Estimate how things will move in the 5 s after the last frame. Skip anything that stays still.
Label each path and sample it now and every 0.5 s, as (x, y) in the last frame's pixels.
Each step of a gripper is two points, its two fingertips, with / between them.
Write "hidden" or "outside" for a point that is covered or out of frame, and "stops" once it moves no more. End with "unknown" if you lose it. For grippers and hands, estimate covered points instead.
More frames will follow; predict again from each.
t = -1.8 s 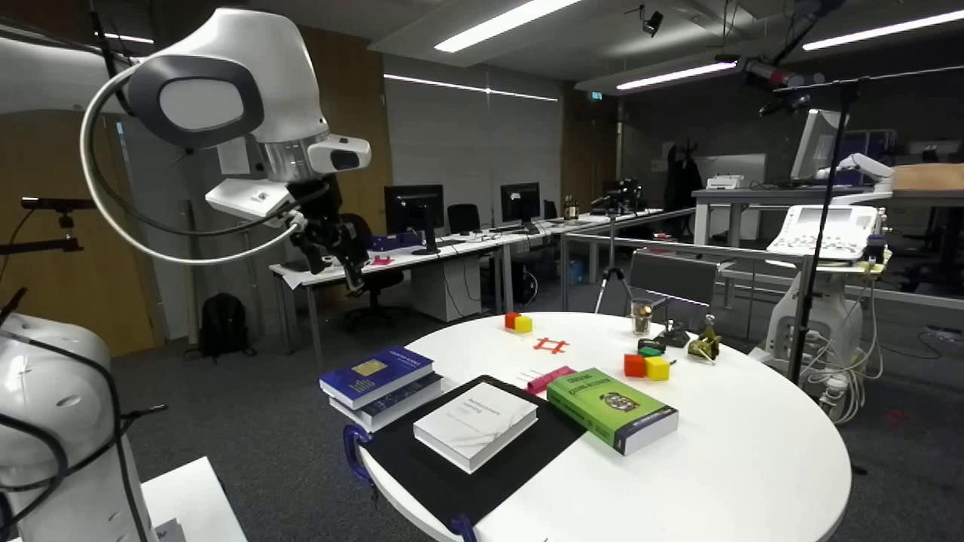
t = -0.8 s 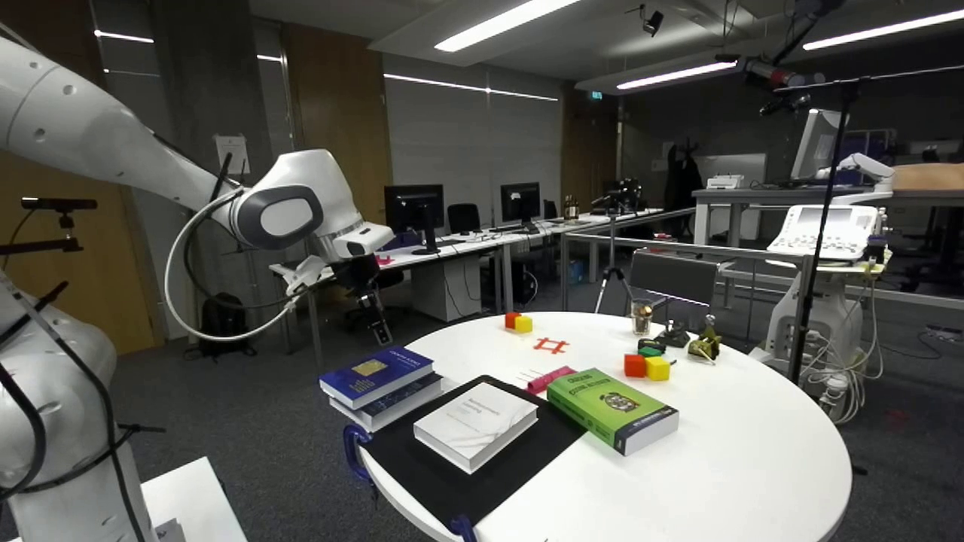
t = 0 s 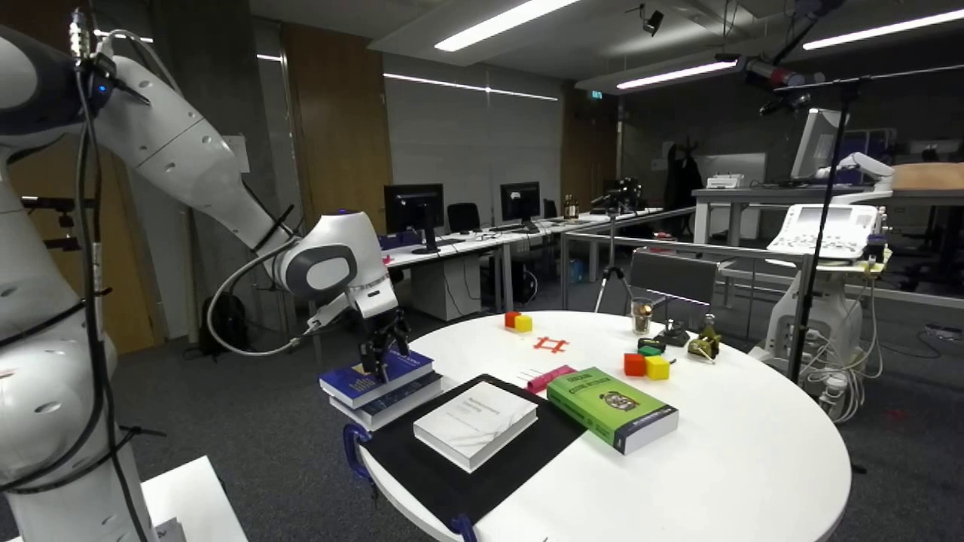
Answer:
gripper: (388, 382)/(407, 356) (404, 382)/(424, 356) (405, 380)/(425, 354) (416, 389)/(442, 363) (436, 405)/(464, 382) (429, 399)/(454, 378) (433, 395)/(456, 374) (439, 402)/(461, 381) (439, 412)/(461, 391) (447, 414)/(469, 392) (454, 420)/(478, 399)

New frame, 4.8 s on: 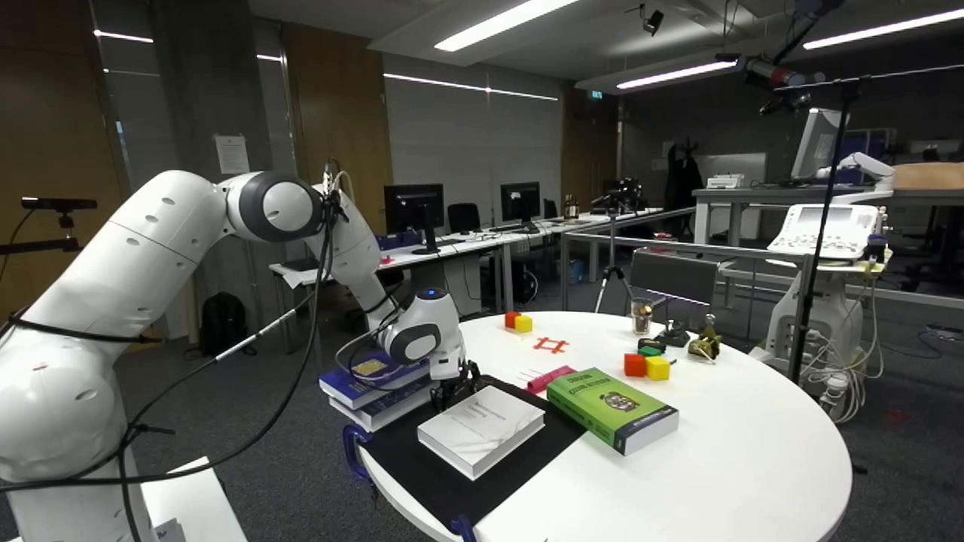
white book: (480, 429) (488, 437) (496, 443) (503, 448) (514, 457) (526, 466) (540, 475) (549, 480) (558, 484) (569, 490) (580, 494)
gripper: (451, 417)/(474, 396) (459, 423)/(483, 402) (464, 428)/(490, 407) (470, 433)/(494, 411) (479, 440)/(503, 417) (489, 446)/(515, 423) (501, 451)/(528, 426) (509, 455)/(537, 430) (516, 459)/(545, 434) (525, 462)/(555, 437) (537, 467)/(569, 441)

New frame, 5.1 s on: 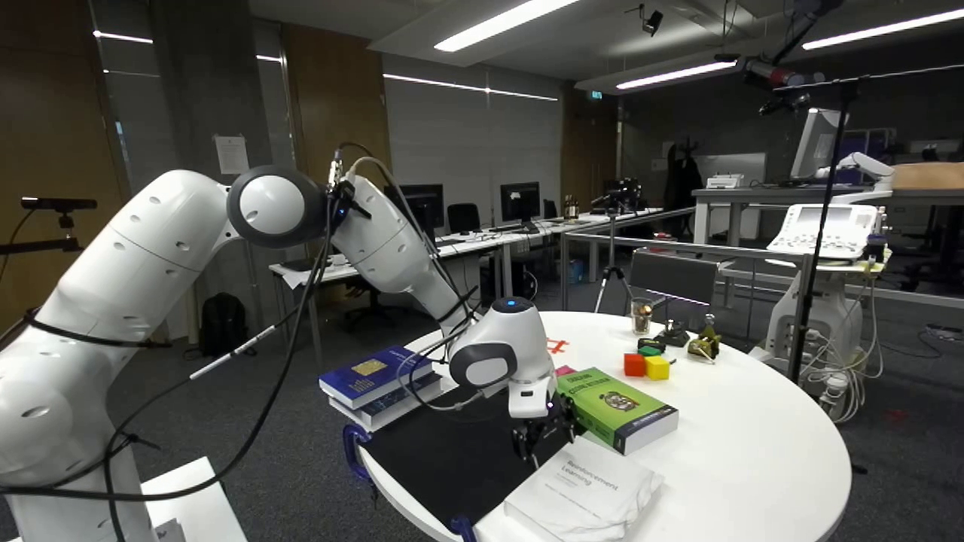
gripper: (539, 467)/(570, 442) (541, 468)/(573, 442) (531, 437)/(555, 409) (480, 409)/(494, 384) (454, 394)/(457, 371) (435, 383)/(427, 365) (429, 385)/(417, 369) (424, 394)/(411, 380) (426, 400)/(411, 386) (441, 391)/(425, 379) (451, 385)/(432, 375)

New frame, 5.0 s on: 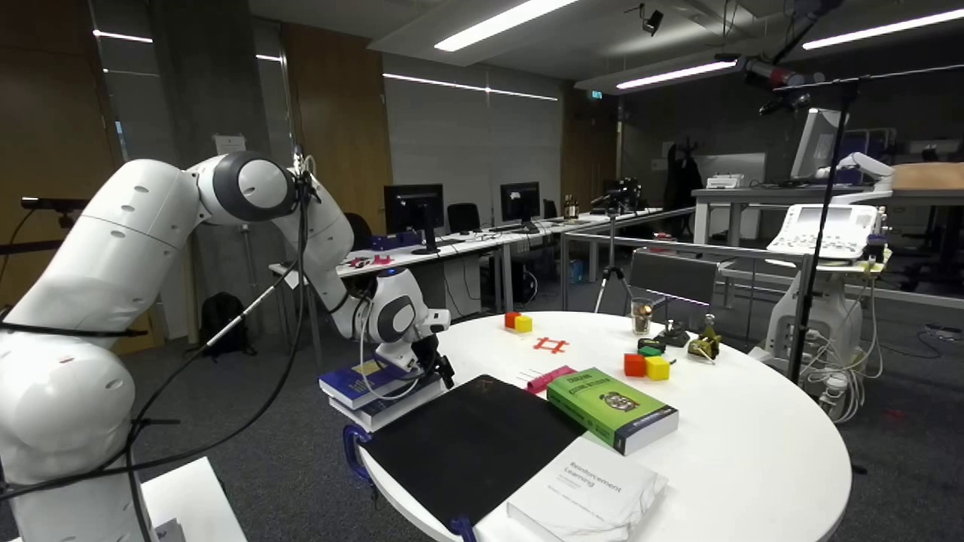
gripper: (451, 385)/(432, 375) (451, 381)/(430, 372) (448, 380)/(426, 372) (443, 378)/(421, 370) (438, 376)/(416, 369) (435, 376)/(413, 368) (432, 375)/(410, 368) (431, 375)/(409, 367) (431, 375)/(409, 367) (436, 375)/(414, 368) (444, 363)/(422, 357)

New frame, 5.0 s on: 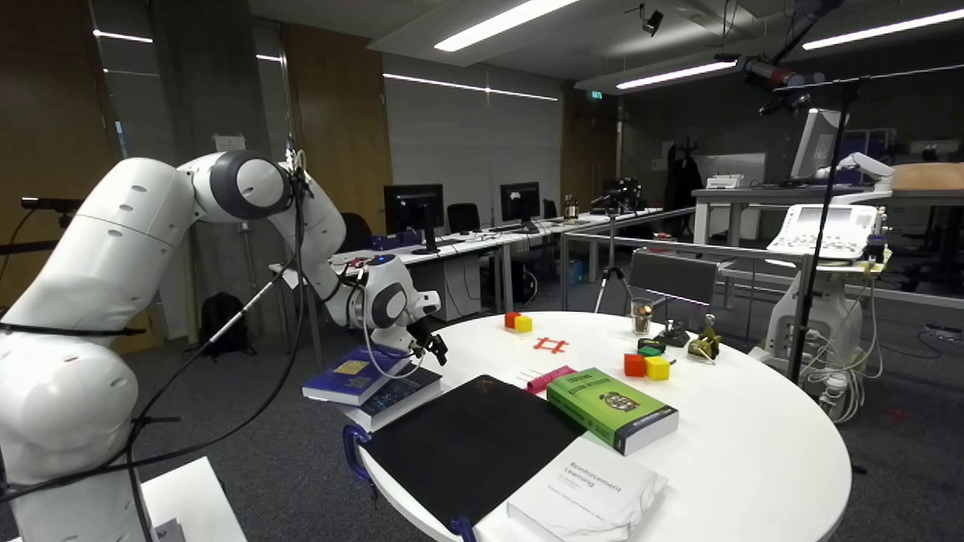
gripper: (444, 363)/(422, 357) (427, 343)/(404, 338) (398, 337)/(374, 334) (369, 343)/(345, 342) (368, 343)/(344, 343) (376, 338)/(354, 336) (369, 329)/(349, 330) (346, 331)/(329, 337) (337, 331)/(322, 343) (335, 342)/(321, 358) (336, 345)/(327, 366)

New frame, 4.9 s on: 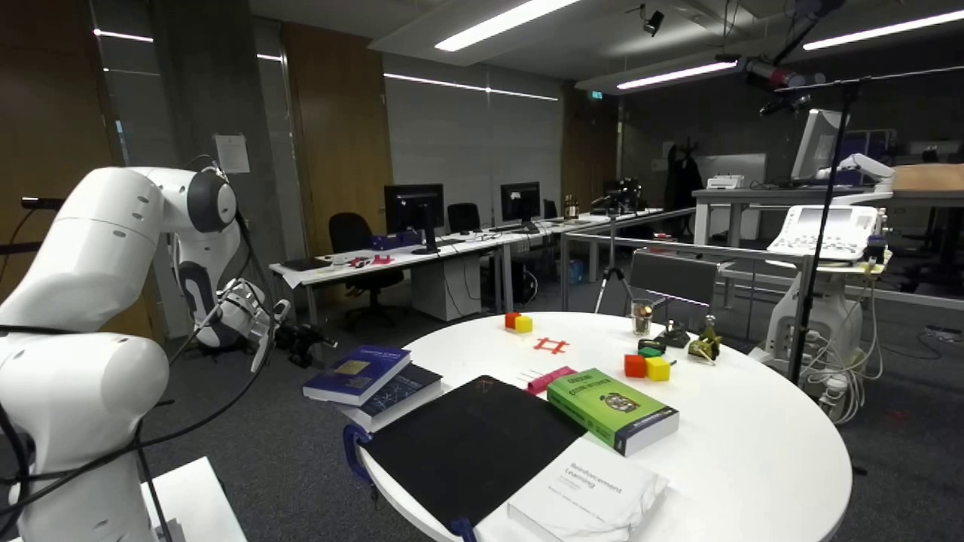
gripper: (337, 345)/(326, 365) (335, 346)/(329, 368) (333, 344)/(330, 368) (332, 353)/(329, 376) (330, 361)/(329, 384) (329, 363)/(328, 385) (329, 363)/(328, 385) (329, 363)/(327, 385) (321, 362)/(320, 385) (320, 364)/(320, 389) (326, 361)/(327, 387)

